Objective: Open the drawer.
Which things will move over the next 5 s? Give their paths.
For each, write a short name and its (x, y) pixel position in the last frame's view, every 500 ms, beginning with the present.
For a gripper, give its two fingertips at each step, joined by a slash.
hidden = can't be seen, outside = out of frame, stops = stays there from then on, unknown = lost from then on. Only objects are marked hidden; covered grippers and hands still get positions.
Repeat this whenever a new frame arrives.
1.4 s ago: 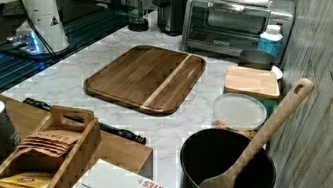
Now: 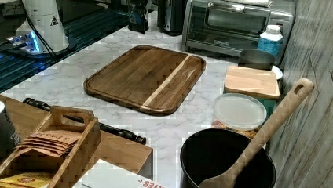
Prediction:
wooden drawer with black handle: (46, 163) (46, 163) (46, 163) (46, 163) (46, 163) (46, 163) (46, 163) (46, 163) (46, 163) (46, 163) (62, 145)
black robot gripper: (142, 33)/(163, 25) (120, 59)/(144, 46) (99, 84)/(125, 67) (88, 99)/(116, 80) (84, 106)/(115, 88) (80, 113)/(114, 96) (78, 122)/(114, 106) (77, 129)/(113, 115) (77, 131)/(110, 119) (77, 134)/(108, 124) (92, 114)/(121, 105)

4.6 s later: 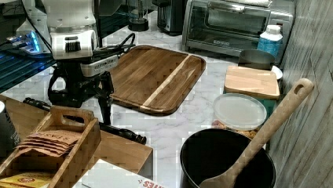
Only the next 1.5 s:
wooden drawer with black handle: (46, 163) (67, 140) (84, 122) (96, 110)
black robot gripper: (78, 134)/(107, 125) (96, 109)/(125, 100) (112, 92)/(140, 82) (124, 85)/(152, 76)

